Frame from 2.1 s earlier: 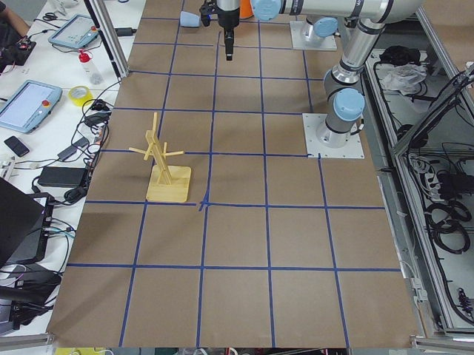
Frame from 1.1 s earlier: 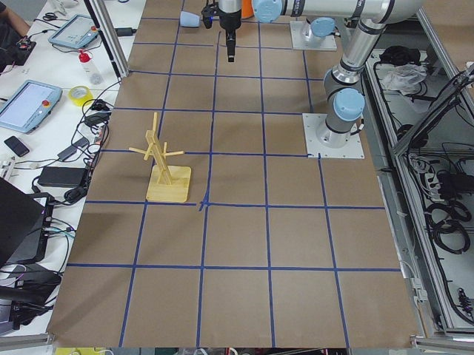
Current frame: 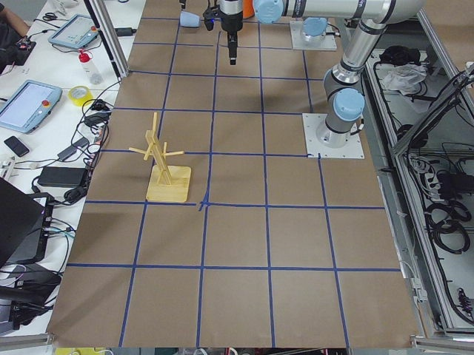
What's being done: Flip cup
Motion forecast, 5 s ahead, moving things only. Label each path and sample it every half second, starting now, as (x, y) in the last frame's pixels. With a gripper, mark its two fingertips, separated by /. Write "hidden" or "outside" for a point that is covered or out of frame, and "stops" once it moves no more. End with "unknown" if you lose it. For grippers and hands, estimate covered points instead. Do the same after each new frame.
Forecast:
light blue cup: (190, 20) (190, 20) (190, 20) (190, 20) (190, 20) (190, 18) (190, 33) (190, 53) (199, 67) (208, 77) (208, 79)
robot's right gripper: (185, 8)/(190, 0) (184, 15)/(189, 7) (185, 20)/(189, 11) (185, 23)/(188, 15) (187, 25)/(188, 20) (187, 23)/(187, 20) (184, 36)/(182, 33) (192, 62)/(188, 59) (201, 74)/(197, 73) (211, 82)/(206, 81) (212, 83)/(207, 83)

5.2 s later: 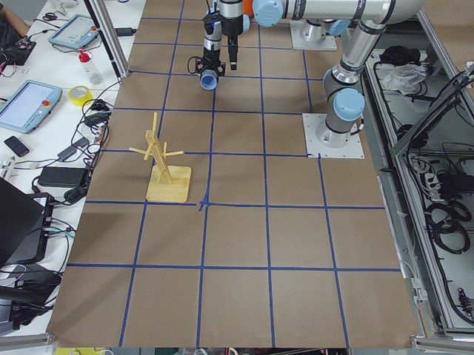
light blue cup: (209, 79) (207, 82) (207, 82) (207, 82) (207, 82) (207, 82) (207, 82) (206, 82) (204, 81) (200, 81) (196, 82)
robot's left gripper: (234, 70)/(233, 58) (233, 70)/(232, 58) (228, 73)/(227, 61) (221, 78)/(220, 63) (208, 84)/(208, 67) (201, 88)/(201, 71) (199, 86)/(198, 69) (202, 84)/(200, 70) (201, 81)/(200, 73) (199, 79)/(199, 76) (192, 77)/(192, 75)
robot's right gripper: (214, 83)/(205, 82) (218, 81)/(201, 78) (217, 70)/(200, 67) (221, 33)/(204, 29) (226, 5)/outside outside outside outside stops

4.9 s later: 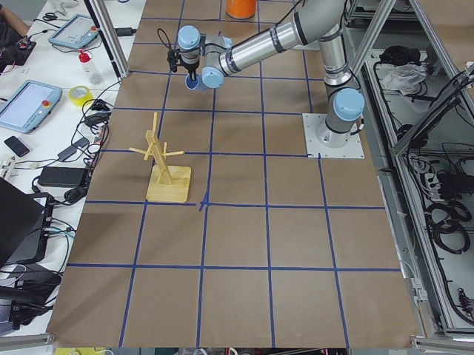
light blue cup: (197, 81) (184, 86) (173, 91) (174, 104) (176, 115) (180, 116) (183, 117) stops
robot's left gripper: (193, 77)/(193, 75) (182, 73)/(182, 71) (171, 82)/(172, 81) (171, 98)/(172, 97) (176, 107)/(177, 106) (180, 110)/(181, 109) (179, 113)/(183, 106) (181, 106)/(189, 94) (195, 87)/(201, 74) (213, 75)/(214, 60) (221, 67)/(222, 51)

